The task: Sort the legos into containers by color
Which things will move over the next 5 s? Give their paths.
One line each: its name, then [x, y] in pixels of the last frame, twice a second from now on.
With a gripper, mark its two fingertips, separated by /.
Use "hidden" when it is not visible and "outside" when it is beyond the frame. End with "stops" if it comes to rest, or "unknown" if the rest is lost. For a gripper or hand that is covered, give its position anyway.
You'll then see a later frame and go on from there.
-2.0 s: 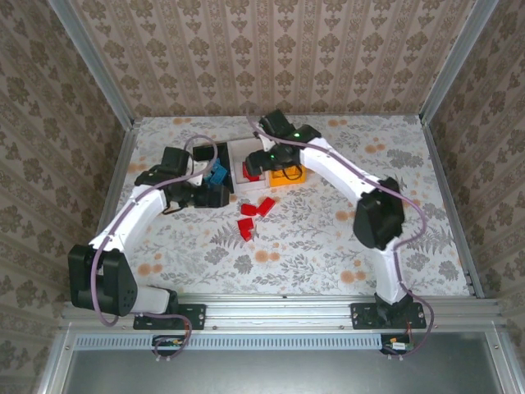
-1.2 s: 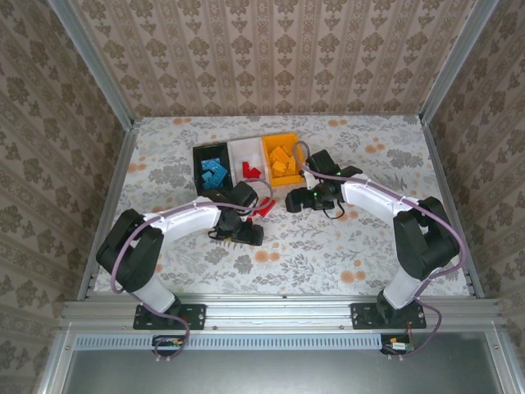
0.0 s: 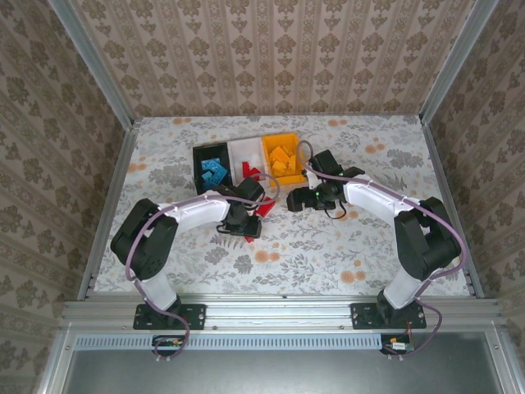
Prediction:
small red lego brick: [249, 236] [241, 222] hidden hidden hidden [249, 171] hidden hidden [242, 167] stops
robot's left gripper: [245, 233]/[255, 234] [237, 220]/[246, 220] [231, 155]/[240, 156] [243, 161]/[251, 162] [243, 162]/[253, 163] [242, 163]/[255, 164] [237, 170]/[252, 172] [235, 211]/[261, 217] [238, 219]/[266, 224] [242, 220]/[266, 224] [250, 221]/[266, 224]

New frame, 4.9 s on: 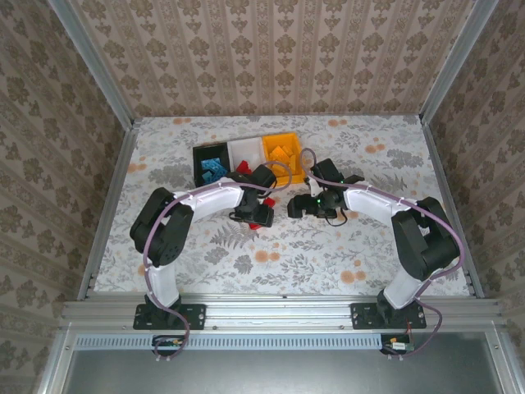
red lego brick: [255, 223] [254, 221] [250, 212] [245, 194] [242, 174] [245, 163] [249, 165] stops
robot's left gripper: [248, 220]/[265, 223] [248, 221]/[263, 224] [243, 213]/[258, 216] [236, 204]/[252, 206] [234, 166]/[250, 167] [235, 159]/[251, 160] [231, 157]/[256, 159] [229, 154]/[255, 156] [225, 151]/[253, 153] [206, 160]/[235, 162] [185, 166]/[213, 165]

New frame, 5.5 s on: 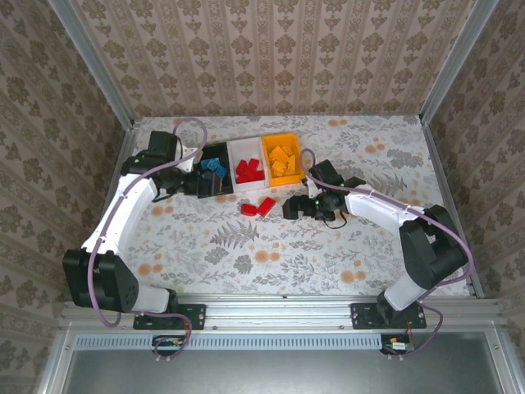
long red lego brick: [266, 207] hidden [266, 207] [268, 209] [282, 210] [281, 199] [254, 165] [251, 168] stops
robot's left gripper: [190, 187]/[216, 187] [192, 190]/[218, 190] [194, 190]/[220, 191] [195, 190]/[220, 191] [195, 190]/[220, 190] [195, 191]/[220, 191] [195, 192]/[220, 192] [197, 193]/[221, 193] [197, 193]/[222, 193] [196, 189]/[221, 188] [226, 206]/[252, 206]
robot's right gripper: [287, 215]/[312, 216] [266, 215]/[291, 212] [257, 206]/[282, 202] [263, 207]/[281, 203] [278, 210]/[285, 209] [277, 200]/[284, 198] [242, 154]/[249, 152] [237, 164]/[255, 160] [237, 160]/[257, 155] [277, 165]/[303, 164] [295, 184]/[320, 185]

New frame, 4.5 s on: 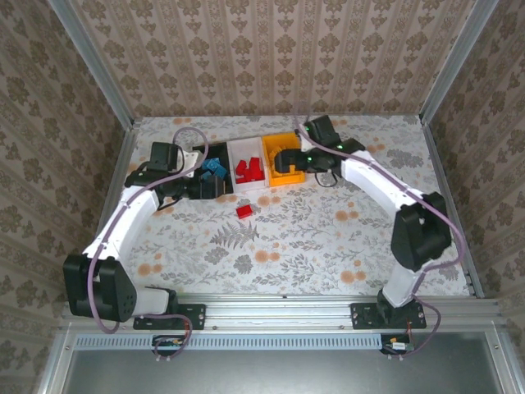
rounded red lego brick: [244, 212] [244, 212] [244, 212] [244, 212] [244, 216] hidden hidden hidden [245, 218] [245, 219] [253, 186]
robot's left gripper: [196, 189]/[221, 188] [226, 206]/[252, 207] [234, 208]/[258, 210] [240, 204]/[261, 210] [243, 211]/[260, 216] [243, 217]/[253, 221] [240, 197]/[250, 200] [237, 167]/[254, 172] [235, 209]/[252, 216] [242, 217]/[251, 220] [250, 183]/[256, 185]
robot's right gripper: [278, 165]/[304, 164] [295, 185]/[320, 186] [296, 190]/[322, 191] [296, 191]/[321, 192] [296, 192]/[321, 194] [297, 191]/[322, 194] [297, 190]/[322, 193] [301, 197]/[327, 199] [300, 201]/[325, 203] [300, 202]/[325, 204] [319, 189]/[346, 192]

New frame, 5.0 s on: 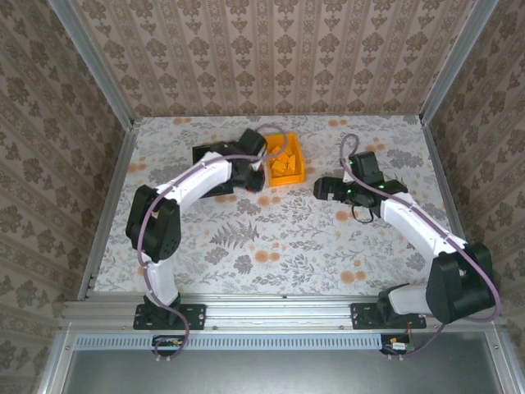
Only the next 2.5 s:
rounded red lego brick: [253, 186] [244, 163] [243, 160] stops
robot's left gripper: [250, 185]/[256, 187] [237, 158]/[252, 161] [192, 163]/[217, 164] [163, 191]/[192, 192] [167, 194]/[194, 197] [158, 183]/[186, 184]
robot's right gripper: [318, 189]/[345, 193] [349, 192]/[379, 194] [353, 185]/[381, 186] [349, 184]/[376, 183] stops

